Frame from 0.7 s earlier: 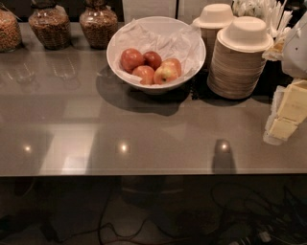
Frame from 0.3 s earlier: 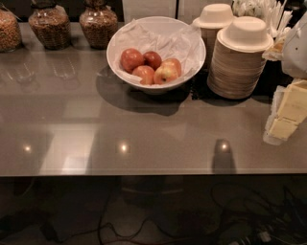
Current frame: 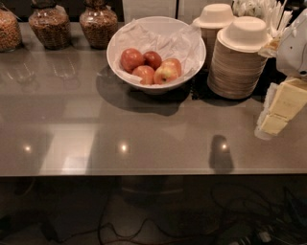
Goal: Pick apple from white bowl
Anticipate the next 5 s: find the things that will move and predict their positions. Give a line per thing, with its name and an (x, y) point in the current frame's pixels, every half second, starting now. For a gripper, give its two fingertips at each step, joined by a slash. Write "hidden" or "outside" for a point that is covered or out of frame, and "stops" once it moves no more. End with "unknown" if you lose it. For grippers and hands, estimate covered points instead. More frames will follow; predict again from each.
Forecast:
robot gripper: (263, 136)/(260, 53) (225, 118)/(234, 43) (191, 98)/(204, 30) (177, 91)/(191, 24) (168, 86)/(186, 24) (162, 82)/(184, 29) (159, 76)/(180, 38) (160, 76)/(177, 43) (159, 79)/(175, 49) (157, 83)/(174, 54) (158, 86)/(175, 58)

